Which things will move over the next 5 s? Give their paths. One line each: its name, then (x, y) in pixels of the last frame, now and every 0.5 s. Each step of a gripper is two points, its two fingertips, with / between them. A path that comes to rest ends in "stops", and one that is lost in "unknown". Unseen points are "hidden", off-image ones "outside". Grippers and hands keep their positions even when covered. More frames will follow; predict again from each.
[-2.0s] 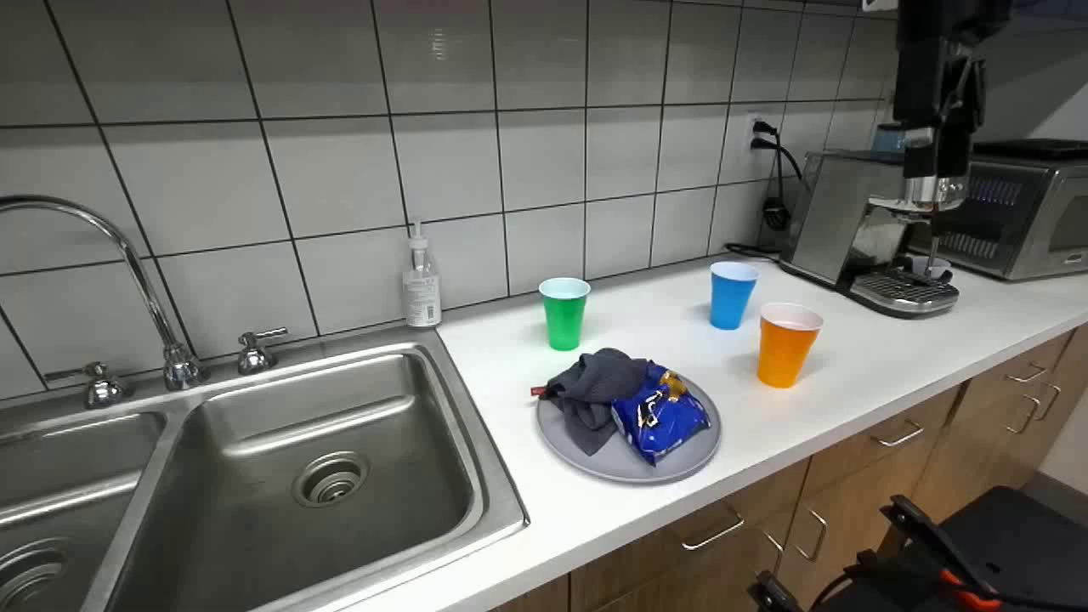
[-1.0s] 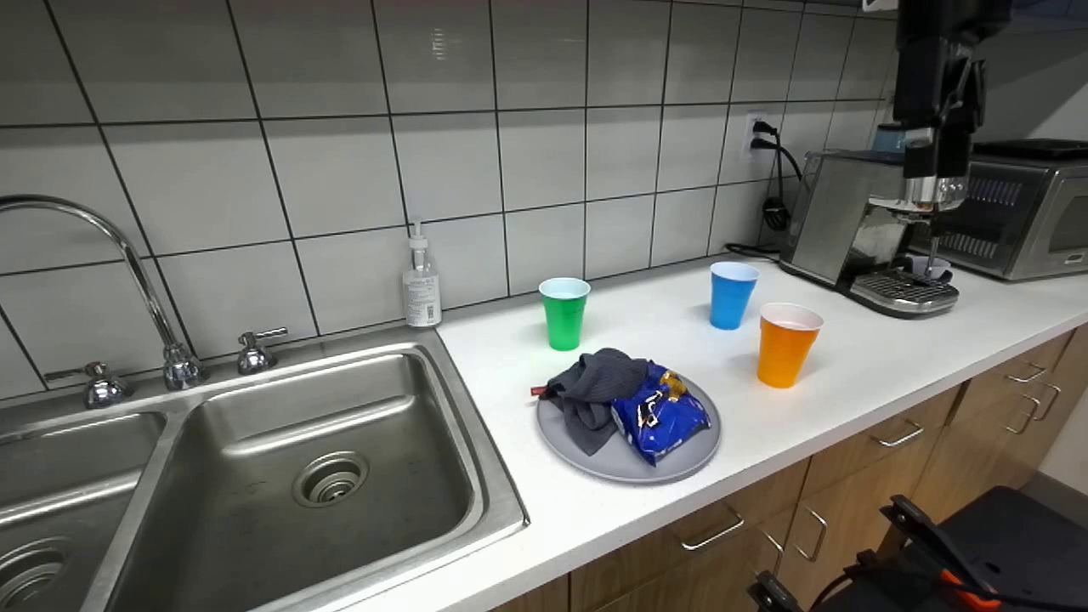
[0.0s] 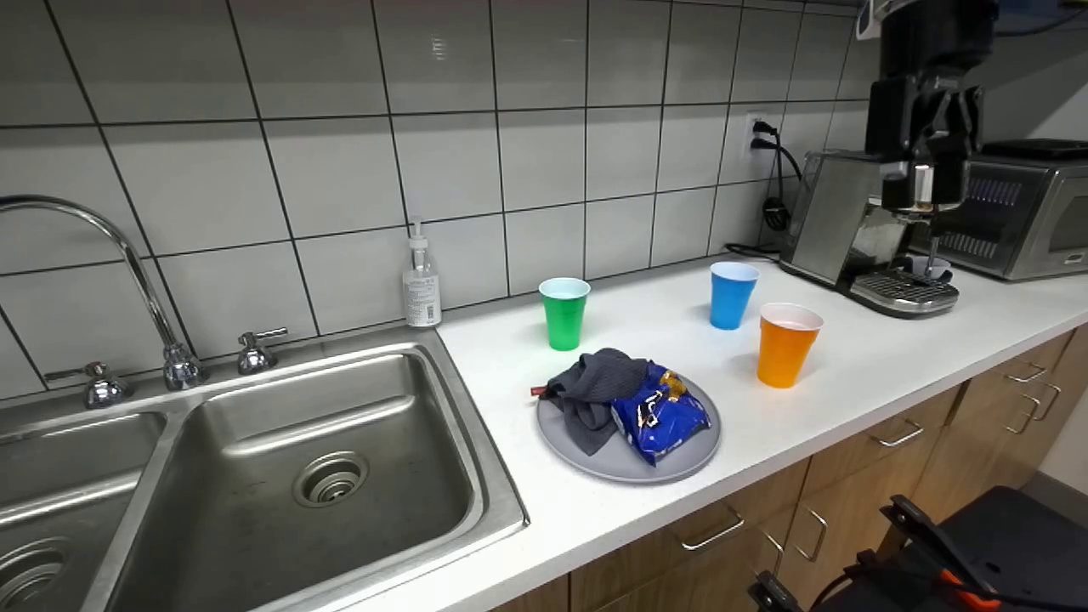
gripper: (942, 202)/(902, 207) (941, 233)/(879, 243) (921, 262)/(842, 271) (862, 293)/(779, 300) (805, 323)/(723, 322) (766, 362)/(688, 355) (734, 389)/(662, 375) (716, 401)/(648, 386) (708, 407)/(643, 392) (694, 409)/(642, 397) (672, 404)/(657, 401)

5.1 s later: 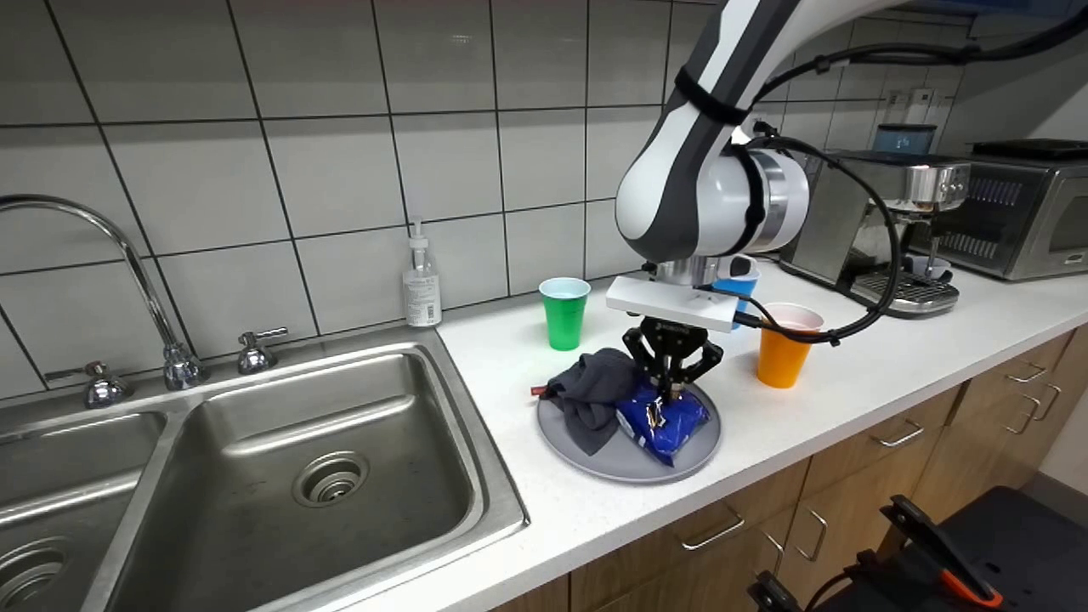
blue snack bag: (661, 418) (663, 415) (670, 384) (668, 337) (663, 309) (665, 295) (663, 290) (654, 308) stops
gripper: (666, 402)/(662, 401) (667, 399)/(666, 399) (675, 371)/(674, 370) (674, 324)/(673, 324) (666, 296)/(666, 296) (674, 270)/(673, 270) (667, 279)/(667, 279) (658, 302)/(657, 302) (650, 309)/(650, 309) (651, 302)/(651, 302) (651, 300)/(649, 299)

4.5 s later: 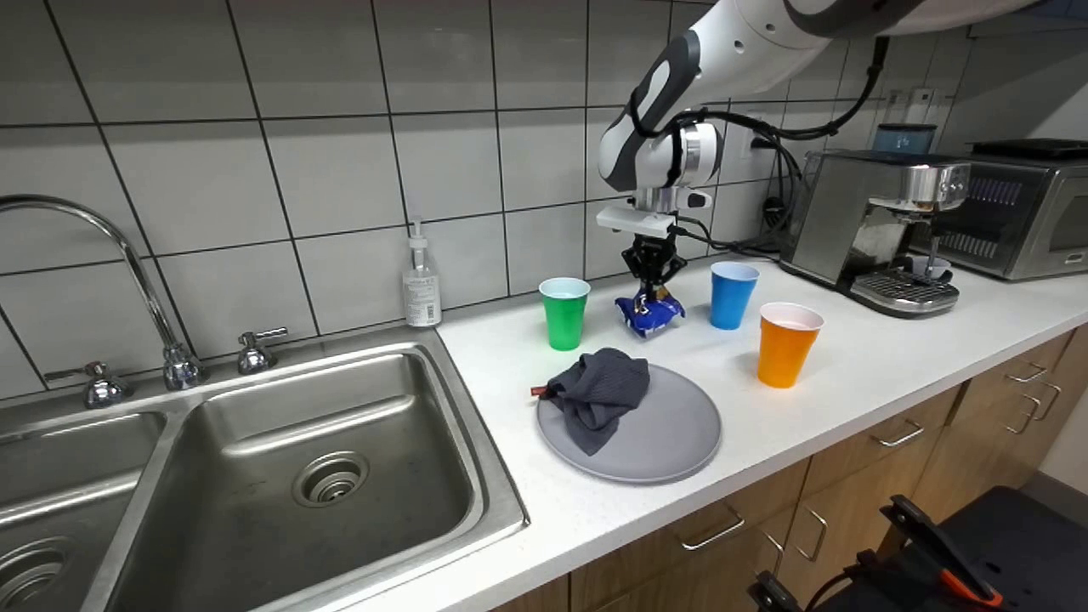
gripper: (651, 301)/(651, 301) (651, 300)/(649, 300) (661, 300)/(638, 294) (669, 283)/(631, 273) (685, 266)/(643, 258) (712, 264)/(662, 256) (715, 276)/(658, 269) (708, 287)/(649, 280) (706, 290)/(648, 283) (684, 302)/(628, 290) (658, 327)/(603, 313)

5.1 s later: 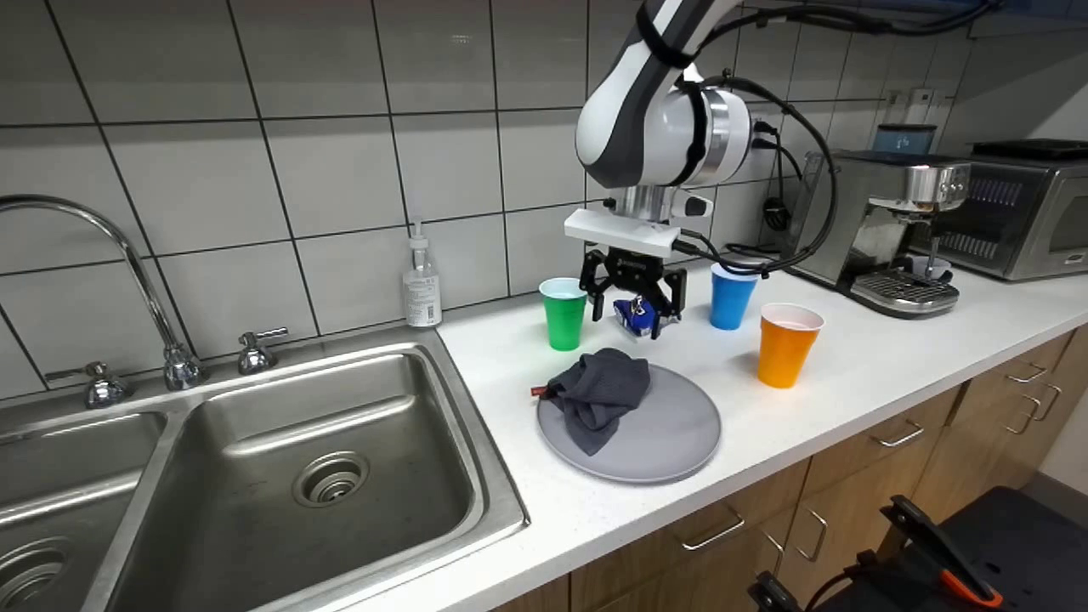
dark gray cloth: (595, 394) (595, 395) (595, 397) (596, 398) (598, 398) (597, 389) (589, 370) (580, 351) (557, 346) (539, 352) (522, 367)
gripper: (654, 336)/(599, 321) (647, 373)/(593, 358) (641, 398)/(589, 382) (637, 400)/(599, 388) (623, 394)/(614, 392) (622, 394)/(617, 392) (618, 369)/(612, 368) (598, 342)/(593, 341) (575, 337)/(569, 336) (557, 342)/(552, 341) (541, 359)/(537, 357)

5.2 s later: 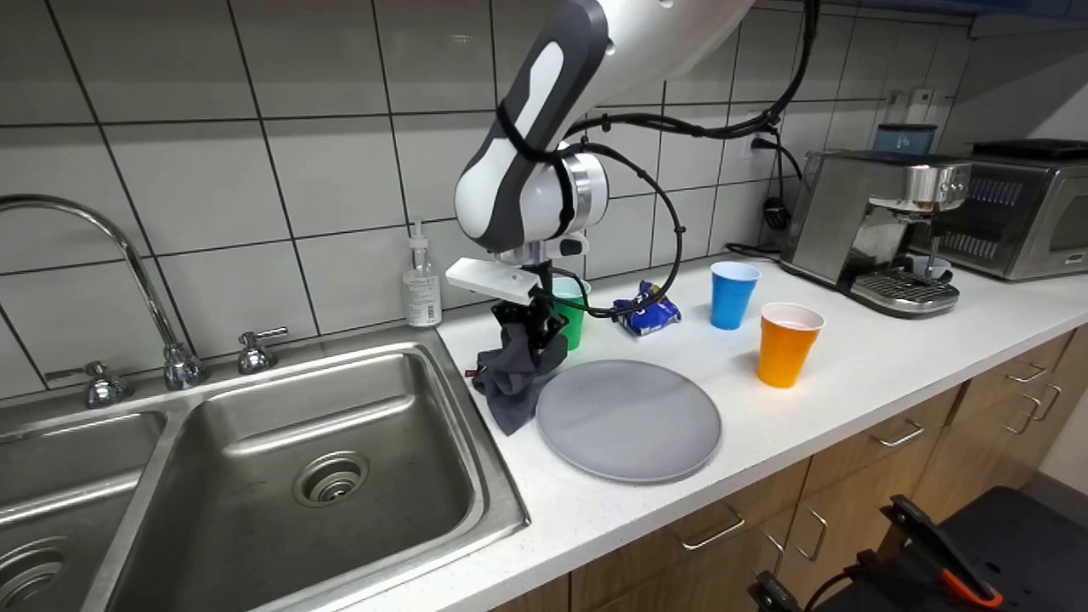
gripper: (534, 365)/(530, 363) (526, 371)/(521, 369) (544, 359)/(514, 350) (559, 311)/(515, 298) (580, 297)/(538, 282) (590, 309)/(553, 292) (583, 312)/(550, 293) (590, 288)/(560, 268) (598, 277)/(568, 258) (599, 278)/(568, 259) (596, 297)/(566, 276)

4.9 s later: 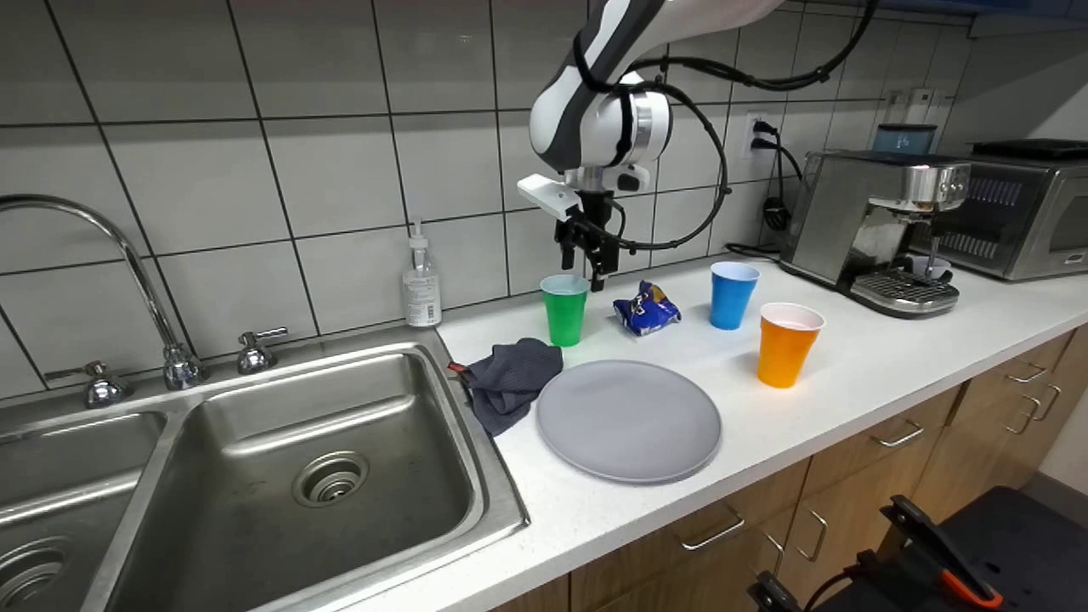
green plastic cup: (564, 309) (564, 309) (564, 309) (564, 309) (570, 299) (577, 287) (583, 275) (586, 296) (589, 317) (591, 337) (591, 357)
gripper: (597, 290)/(567, 270) (590, 309)/(561, 289) (582, 312)/(564, 299) (576, 308)/(574, 307) (575, 296)/(574, 296) (585, 279)/(584, 278) (598, 277)/(598, 277) (615, 286)/(614, 286) (615, 308)/(614, 307) (615, 339)/(614, 339) (615, 358)/(614, 358)

